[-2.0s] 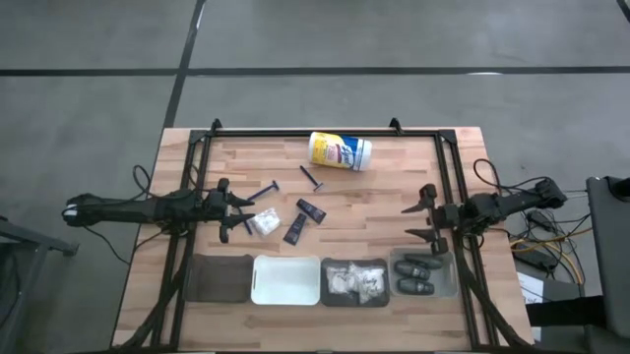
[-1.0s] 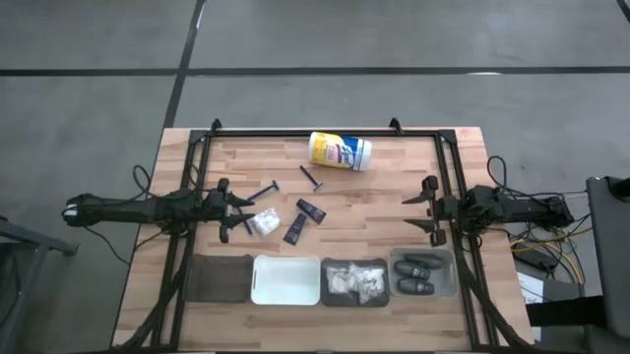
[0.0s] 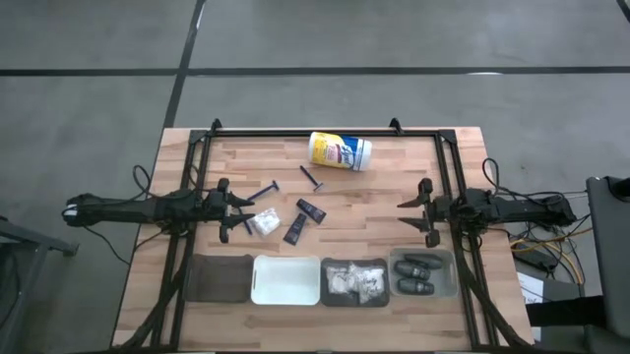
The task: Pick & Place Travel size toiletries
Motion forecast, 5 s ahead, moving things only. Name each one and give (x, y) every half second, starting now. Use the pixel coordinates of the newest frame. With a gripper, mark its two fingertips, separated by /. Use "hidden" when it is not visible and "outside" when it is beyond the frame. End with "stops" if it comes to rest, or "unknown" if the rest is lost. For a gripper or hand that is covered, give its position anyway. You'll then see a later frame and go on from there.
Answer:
robot's left gripper: (254, 204)/(255, 215) (254, 204)/(255, 215) (254, 204)/(255, 215) (254, 203)/(255, 213) (254, 200)/(254, 210) (254, 199)/(255, 210) (255, 189)/(258, 200) (266, 185)/(271, 196) (267, 181)/(273, 193) (264, 182)/(271, 192) (263, 185)/(269, 195)

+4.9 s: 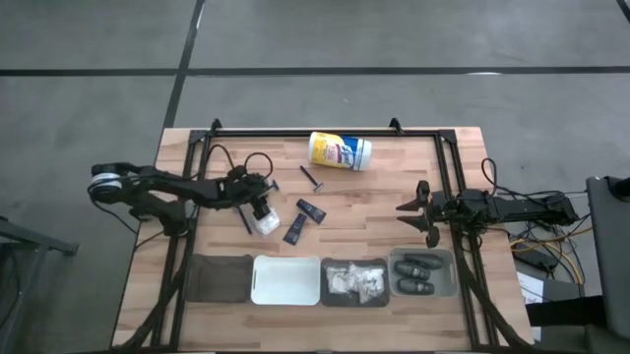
dark blue razor: (263, 192) (263, 193) (263, 192) (267, 188) (272, 185) (278, 203) (271, 237) (274, 257) (283, 268) (286, 272) (287, 273)
robot's left gripper: (263, 184)/(269, 195) (266, 190)/(267, 192) (266, 188)/(267, 190) (269, 178)/(271, 180) (273, 178)/(274, 180) (282, 200)/(282, 202) (274, 246)/(273, 248) (279, 251)/(278, 252) (290, 264)/(288, 265) (293, 271)/(291, 272) (295, 270)/(290, 272)

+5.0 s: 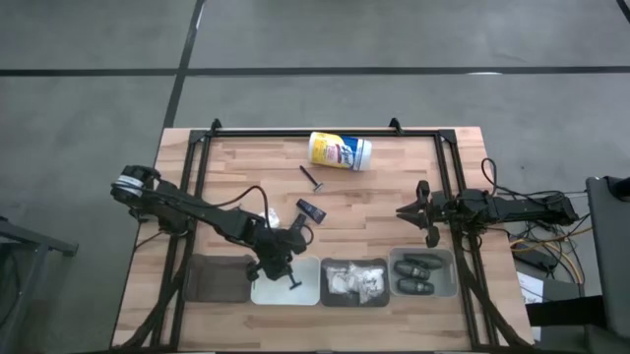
robot's left gripper: (295, 270)/(290, 272) (297, 264)/(289, 270) (295, 236)/(288, 244) (299, 224)/(294, 234) (296, 209)/(295, 219) (299, 186)/(300, 196) (305, 182)/(305, 191) (315, 181)/(314, 190) (312, 174)/(311, 183) (317, 176)/(317, 185) (316, 188)/(315, 196)

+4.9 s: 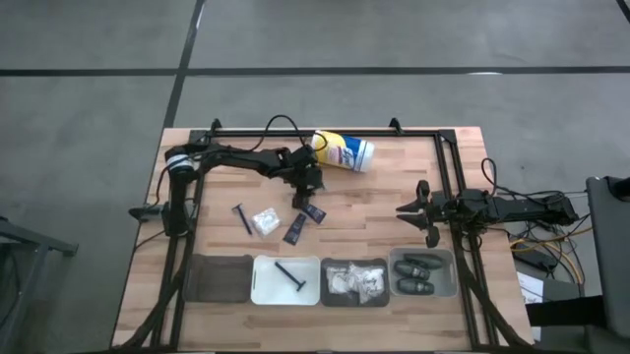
dark blue razor: (311, 182) (311, 194) (310, 195) (306, 193) (295, 194) (291, 219) (287, 245) (285, 267) (287, 279) (289, 280) (292, 277)
robot's left gripper: (316, 186)/(315, 194) (316, 195)/(315, 197) (315, 194)/(315, 196) (314, 190)/(314, 191) (303, 191)/(303, 193) (299, 217)/(299, 219) (297, 243)/(296, 245) (293, 267)/(291, 269) (299, 280)/(298, 282) stops

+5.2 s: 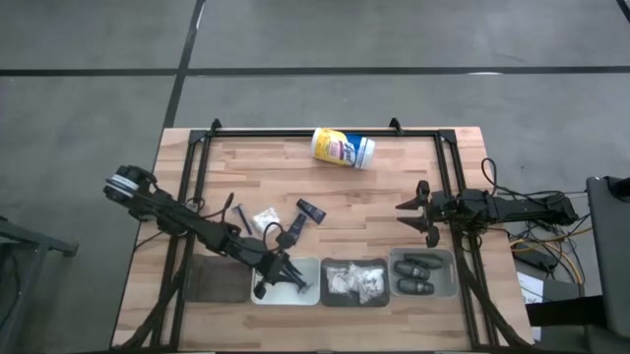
robot's left gripper: (303, 274)/(299, 282) (296, 266)/(292, 275) (278, 250)/(274, 259) (261, 237)/(257, 245) (256, 226)/(253, 234) (256, 216)/(254, 223) (249, 215)/(244, 221) (250, 216)/(245, 222) (250, 217)/(246, 223) (247, 221)/(246, 222) (252, 217)/(251, 219)

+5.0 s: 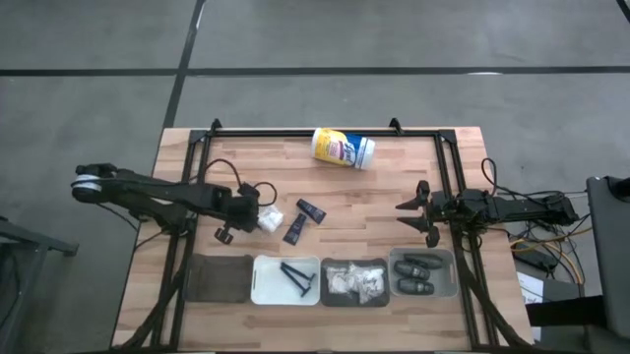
dark blue razor: (252, 218) (256, 206) (271, 199) (280, 201) (283, 229) (286, 258) (283, 279) (290, 286) (296, 286) stops
robot's left gripper: (252, 217)/(251, 219) (258, 204)/(257, 206) (271, 190)/(271, 193) (280, 196)/(280, 199) (286, 219)/(285, 222) (286, 252)/(285, 255) (286, 275)/(285, 278) (292, 283)/(291, 285) (299, 285)/(298, 288) (300, 282)/(299, 284) (300, 280)/(299, 282)

